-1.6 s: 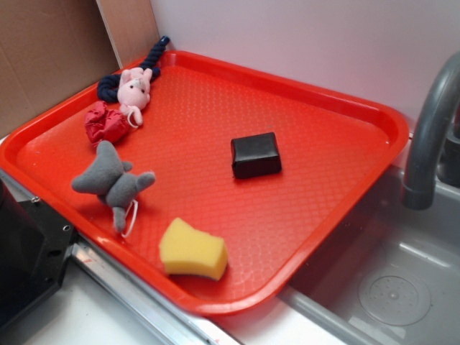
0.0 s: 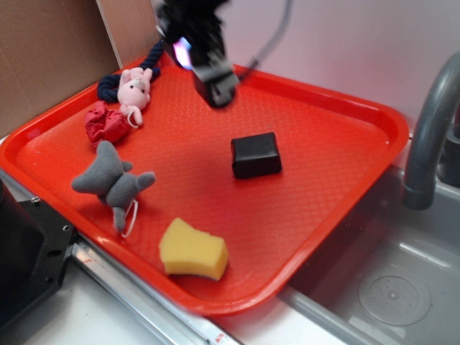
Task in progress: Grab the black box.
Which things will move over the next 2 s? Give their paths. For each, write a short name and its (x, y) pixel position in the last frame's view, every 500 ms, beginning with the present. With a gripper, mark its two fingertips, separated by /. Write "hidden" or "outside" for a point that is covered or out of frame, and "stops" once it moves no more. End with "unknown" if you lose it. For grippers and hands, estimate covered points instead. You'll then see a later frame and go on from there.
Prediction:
robot's right gripper: (202, 79)/(228, 109) (228, 162)/(246, 199) (219, 139)/(235, 175) (222, 96)/(233, 129) (264, 120)/(263, 155)

